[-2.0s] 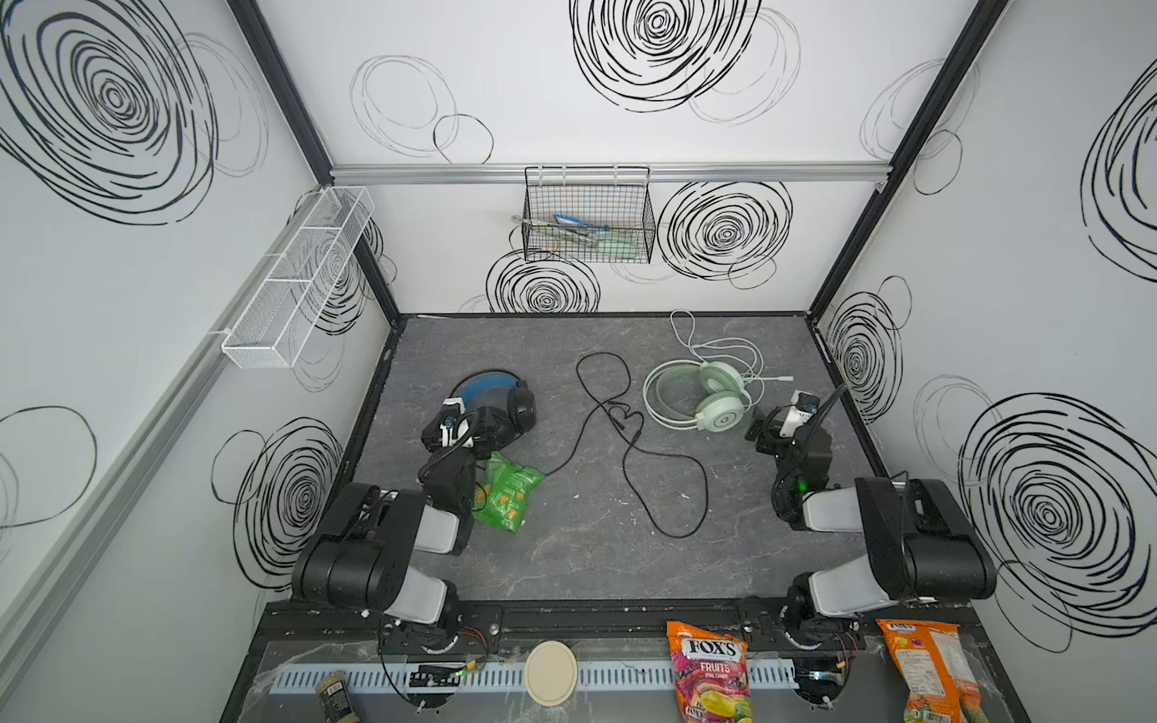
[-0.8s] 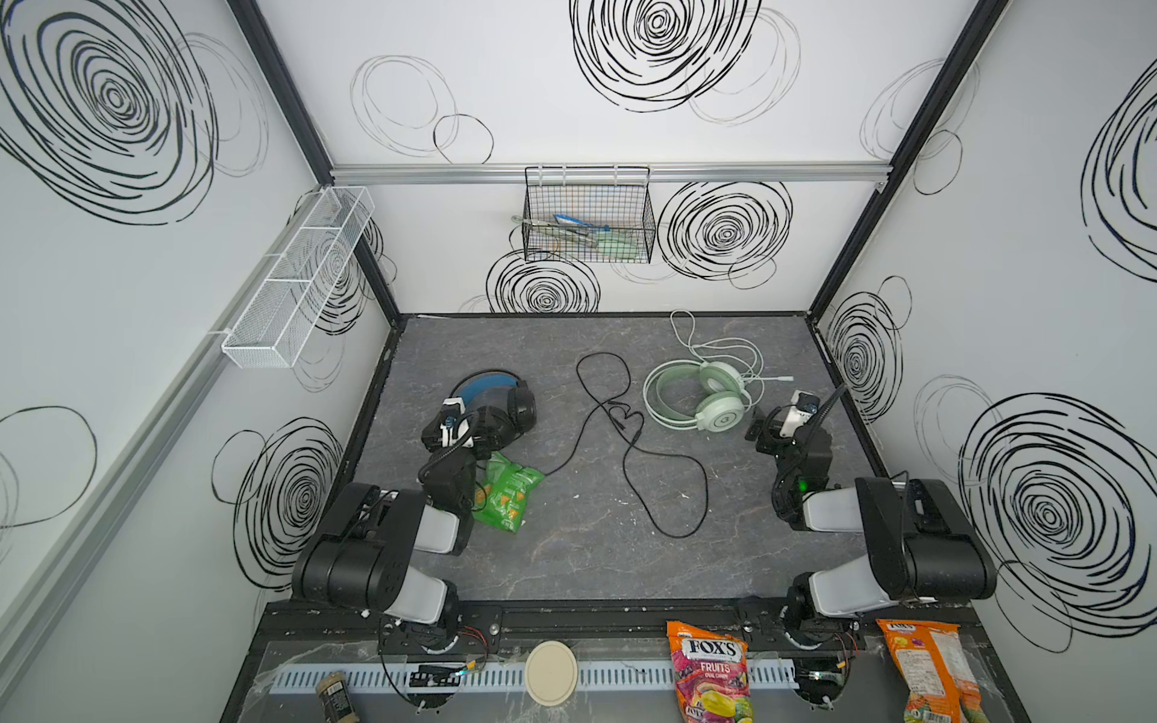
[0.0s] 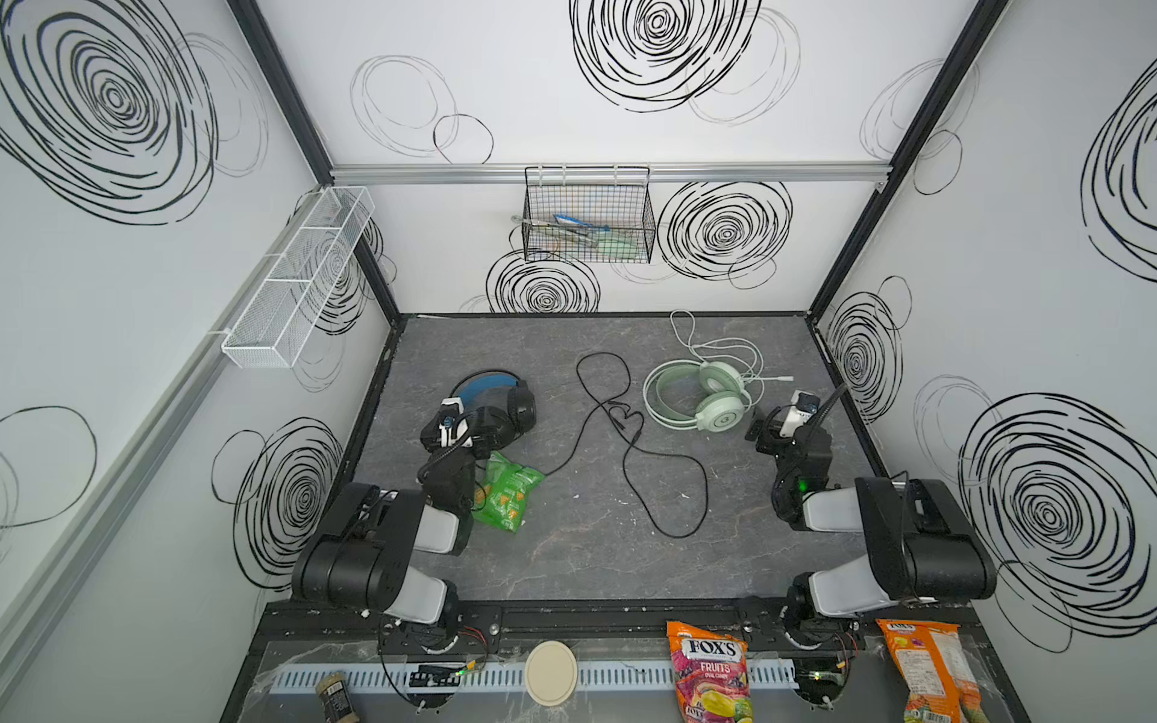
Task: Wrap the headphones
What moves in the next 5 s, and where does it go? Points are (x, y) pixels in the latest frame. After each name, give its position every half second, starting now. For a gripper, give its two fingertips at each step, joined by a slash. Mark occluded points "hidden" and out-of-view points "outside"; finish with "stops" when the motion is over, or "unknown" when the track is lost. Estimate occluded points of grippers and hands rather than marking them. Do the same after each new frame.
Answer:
black and blue wired headphones: (492, 408) (492, 408) (492, 408) (492, 408) (492, 408) (536, 413) (606, 421) (605, 420) (603, 419) (603, 417) (607, 405)
robot's left gripper: (442, 414)/(486, 409) (431, 407)/(476, 399) (444, 354)/(488, 343) (450, 384)/(490, 370) (444, 421)/(481, 404) (496, 427)/(530, 406) (571, 437)/(603, 416) (527, 377)/(565, 371) (549, 398)/(587, 402) (556, 397)/(579, 401) (560, 402)/(562, 402)
robot's right gripper: (758, 406)/(800, 415) (756, 399)/(800, 406) (734, 342)/(776, 356) (676, 373)/(715, 379) (674, 384)/(716, 382) (675, 381)/(718, 378) (681, 382)/(725, 379) stops

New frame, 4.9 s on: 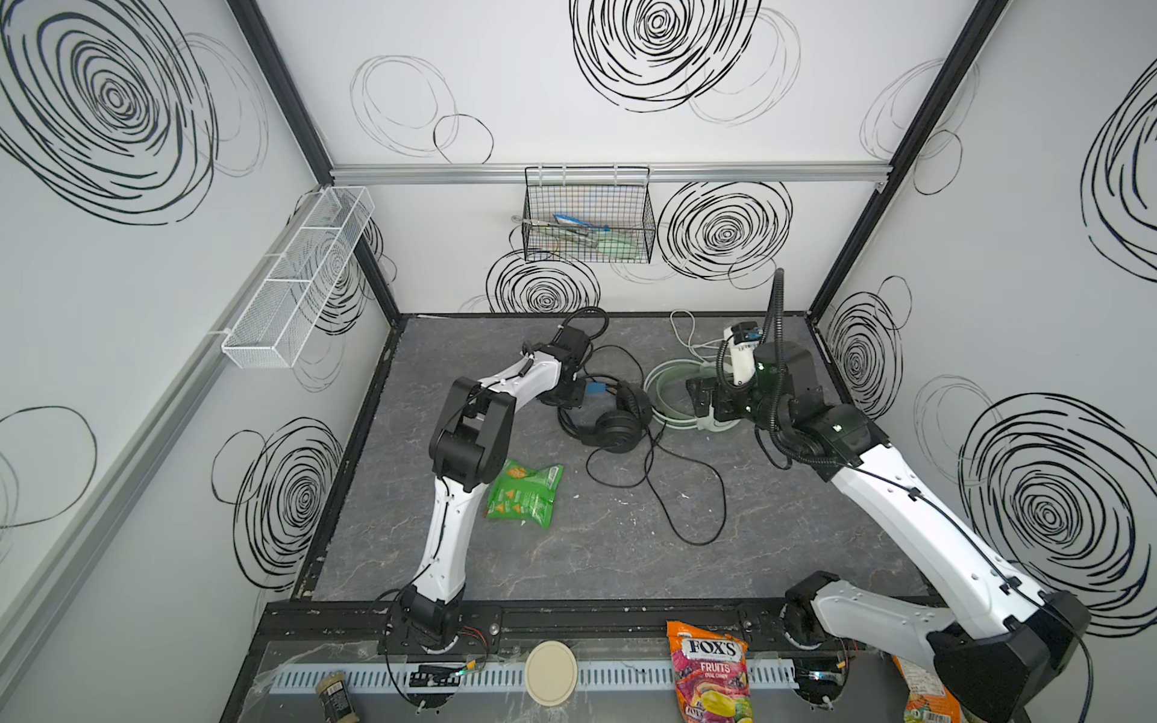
black and blue wired headphones: (606, 414) (612, 367) (640, 338) (640, 322) (629, 293) (618, 271) (594, 262) (573, 258) (560, 254) (534, 255) (558, 308)
robot's left gripper: (562, 401)/(567, 402) (543, 344)/(545, 344) (557, 298)/(559, 299) (551, 278)/(554, 279) (546, 278)/(549, 279) (525, 259)/(528, 259) (517, 262)/(520, 261) (492, 263)/(494, 262) (488, 269)/(490, 268) (456, 269)/(458, 268) (484, 309)/(486, 308)
robot's right gripper: (688, 383)/(733, 375) (682, 395)/(719, 381) (675, 403)/(704, 384) (675, 403)/(698, 383) (662, 410)/(683, 392) (647, 415)/(668, 401) (634, 417)/(657, 394) (615, 400)/(636, 377) (607, 384)/(616, 374) (628, 391)/(629, 391) (749, 340)/(750, 339)

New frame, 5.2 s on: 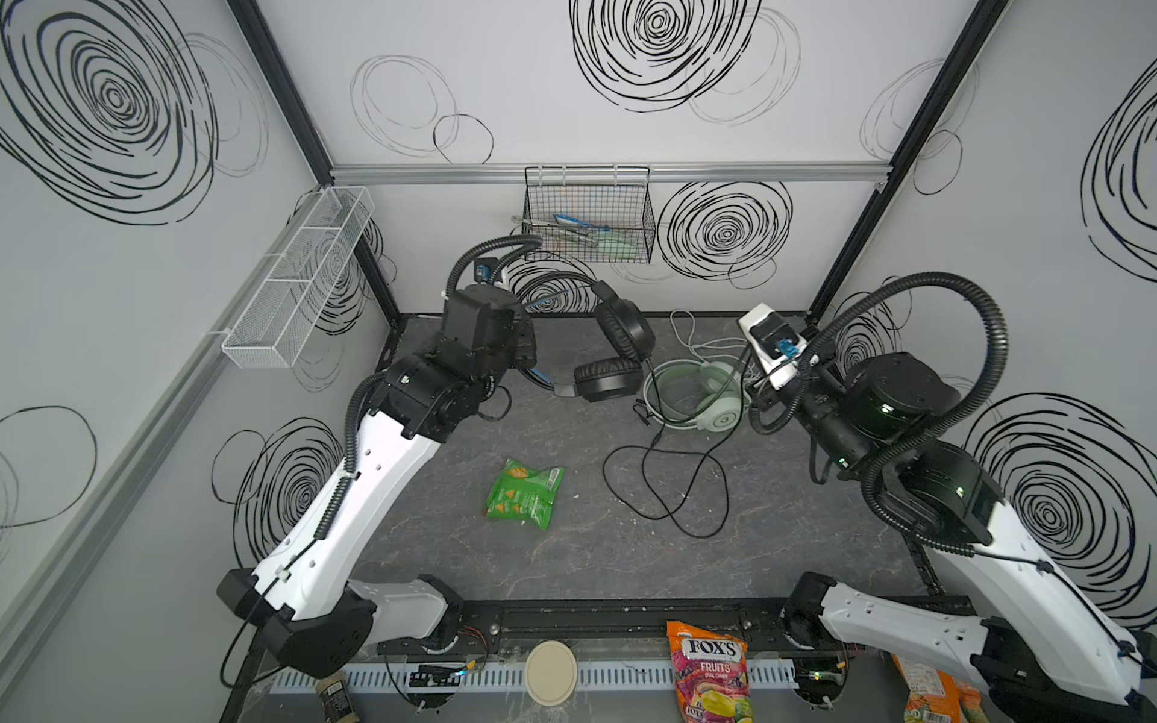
black and blue wired headphones: (586, 340) (629, 420) (657, 455) (676, 449) (684, 395) (683, 333) (663, 293) (643, 268) (647, 269) (648, 299) (657, 338)
robot's left gripper: (513, 323)/(515, 323) (572, 377)/(574, 378) (605, 381)/(607, 382) (621, 366)/(623, 367) (623, 326)/(625, 327) (608, 303)/(610, 303) (602, 296)/(604, 296) (550, 278)/(552, 276) (573, 288)/(575, 287) (558, 299)/(560, 298) (566, 304)/(568, 304)
robot's right gripper: (733, 319)/(734, 319) (677, 304)/(677, 304) (697, 288)/(705, 281) (689, 292)/(713, 276) (680, 299)/(706, 283) (649, 334)/(670, 320) (626, 350)/(630, 347) (619, 386)/(620, 385) (600, 399)/(601, 399) (614, 391)/(614, 391) (640, 398)/(640, 397)

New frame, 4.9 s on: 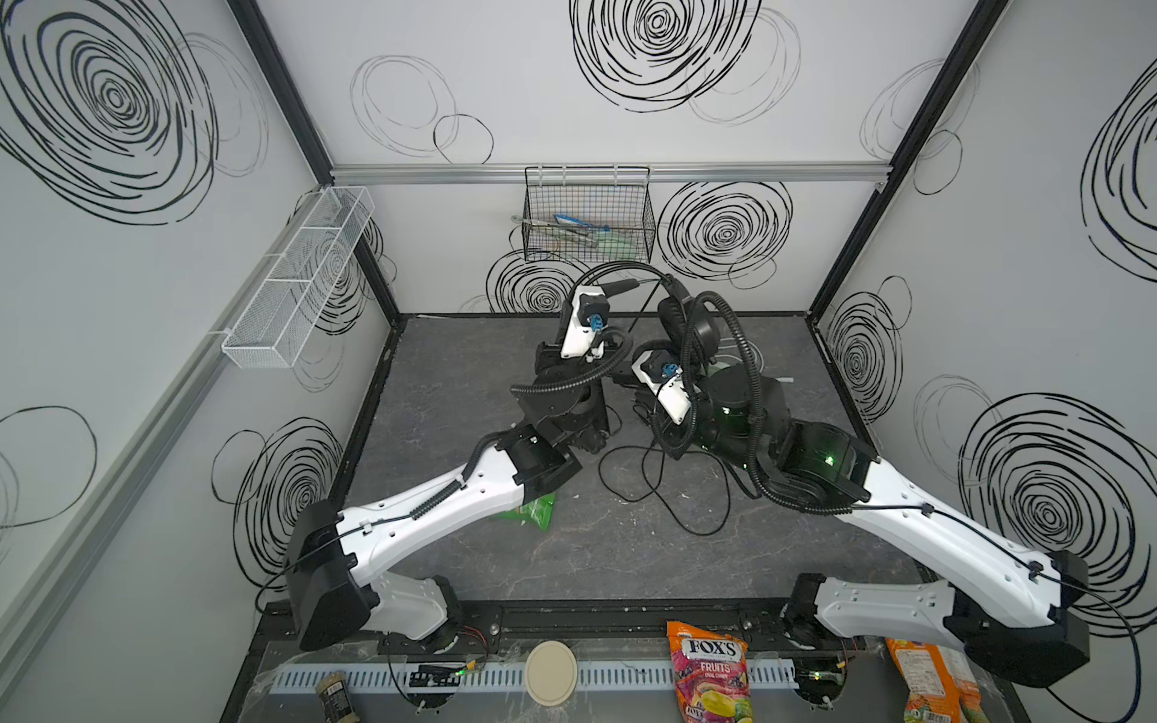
black and blue wired headphones: (656, 331) (660, 366) (656, 387) (639, 364) (623, 321) (612, 299) (595, 287) (577, 338) (625, 430) (662, 466) (675, 440)
robot's left gripper: (565, 302)/(568, 302) (583, 317)/(585, 318) (596, 342)/(598, 343) (565, 316)/(567, 317) (530, 277)/(533, 278) (515, 265)/(518, 265) (506, 270)/(508, 269) (499, 324)/(502, 324) (576, 371)/(578, 372) (610, 400)/(611, 401) (633, 392)/(635, 393)
robot's right gripper: (639, 394)/(640, 393) (656, 386)/(661, 379) (682, 360)/(701, 344) (708, 389)/(759, 352) (665, 445)/(699, 407) (642, 447)/(669, 418) (660, 435)/(660, 435) (749, 359)/(750, 358) (690, 314)/(690, 313) (702, 304)/(703, 304) (682, 327)/(698, 314)

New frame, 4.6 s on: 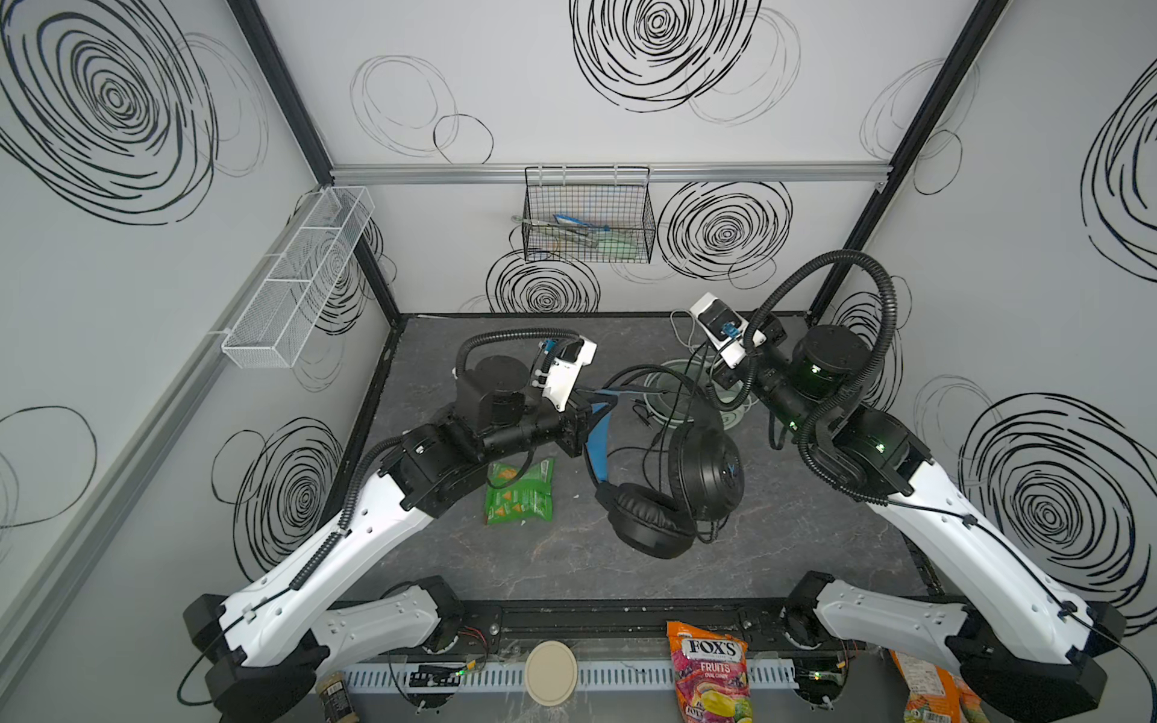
black and blue wired headphones: (669, 470) (676, 432) (683, 394) (698, 315) (691, 286) (633, 246) (647, 289) (640, 326) (645, 345) (638, 390) (631, 434)
robot's left gripper: (616, 399)/(618, 400) (633, 382)/(634, 383) (625, 316)/(627, 317) (626, 285)/(628, 284) (602, 275)/(604, 274) (539, 256)/(541, 255) (562, 284)/(564, 283) (547, 311)/(549, 310) (568, 310)/(571, 311) (580, 333)/(582, 334) (581, 357)/(583, 358)
robot's right gripper: (700, 308)/(704, 305) (675, 336)/(691, 323) (659, 352)/(672, 342) (638, 359)/(646, 353) (624, 368)/(625, 367) (622, 412)/(622, 412) (602, 401)/(602, 401) (642, 383)/(643, 382) (663, 376)/(663, 376) (666, 374)/(669, 369) (714, 330)/(721, 324)

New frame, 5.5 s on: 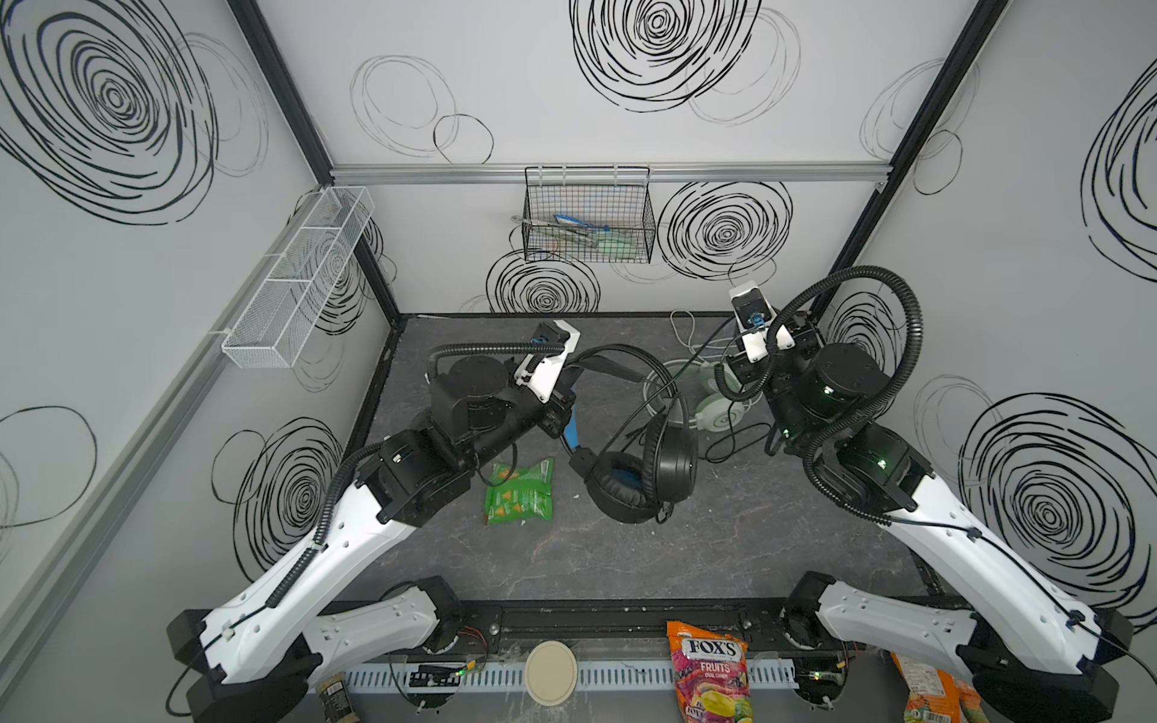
black and blue wired headphones: (634, 445) (651, 421) (671, 371) (672, 310) (648, 263) (634, 286) (640, 315) (640, 334) (639, 380) (635, 400) (627, 408)
robot's left gripper: (581, 362)/(583, 364) (588, 335)/(590, 336) (596, 303)/(598, 303) (594, 280)/(596, 280) (561, 258)/(563, 257) (545, 273)/(548, 273) (551, 288)/(553, 288) (558, 302)/(560, 303) (578, 327)/(580, 328) (579, 337)/(581, 338) (576, 340)/(578, 341)
robot's right gripper: (741, 302)/(754, 296) (710, 327)/(724, 321) (679, 345)/(686, 342) (637, 381)/(640, 379) (624, 411)/(625, 410) (606, 434)/(607, 434) (632, 388)/(633, 387) (637, 365)/(637, 363) (660, 337)/(662, 335) (685, 313)/(690, 307) (729, 280)/(743, 272)

